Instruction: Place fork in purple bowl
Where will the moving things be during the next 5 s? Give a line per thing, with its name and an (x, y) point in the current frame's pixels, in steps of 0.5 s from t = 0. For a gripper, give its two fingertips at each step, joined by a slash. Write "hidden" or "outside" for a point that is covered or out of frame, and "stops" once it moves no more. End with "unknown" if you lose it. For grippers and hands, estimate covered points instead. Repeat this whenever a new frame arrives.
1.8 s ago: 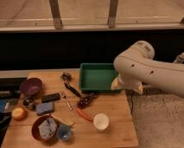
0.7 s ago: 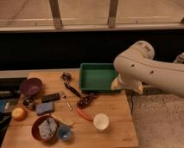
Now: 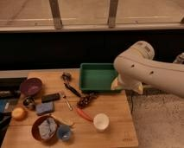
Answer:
robot's right gripper: (114, 90)/(138, 92) (113, 90)/(137, 92) (101, 80)/(124, 80) (80, 78)/(101, 73) (79, 79)/(101, 73) (71, 81)/(91, 74) (60, 82)/(78, 74) (59, 82)/(78, 75) (57, 93)/(75, 86) (53, 102)/(71, 96) (53, 102)/(71, 96)

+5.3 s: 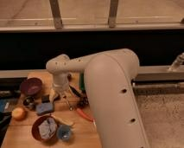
robot's right gripper: (53, 103)/(70, 97) (54, 106)/(71, 101) (54, 107)/(70, 100) (57, 107)/(72, 99) (58, 105)/(73, 98) (58, 106)/(73, 98) (59, 107)/(73, 99) (64, 105)/(69, 102) (66, 103)/(67, 103) (65, 103)/(66, 103) (64, 99)/(65, 98)

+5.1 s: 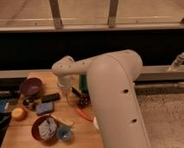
metal fork: (66, 96) (65, 89) (60, 82) (56, 77) (54, 75) (48, 73) (40, 74) (36, 79) (34, 82) (33, 85) (32, 85)
robot's right gripper: (65, 97)/(66, 97) (64, 90)/(65, 89) (61, 82)/(62, 82) (56, 75)/(57, 74) (55, 75)/(56, 74) (47, 73)/(48, 73) (37, 76)/(38, 75) (33, 81)/(34, 81) (29, 84)/(30, 83) (28, 88)/(35, 84) (27, 89)/(38, 83)

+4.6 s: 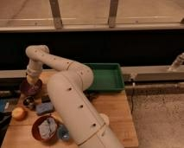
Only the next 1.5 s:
robot's right gripper: (27, 89)/(36, 84) (27, 89)/(37, 83) (26, 89)/(37, 82) (27, 80)/(39, 73)

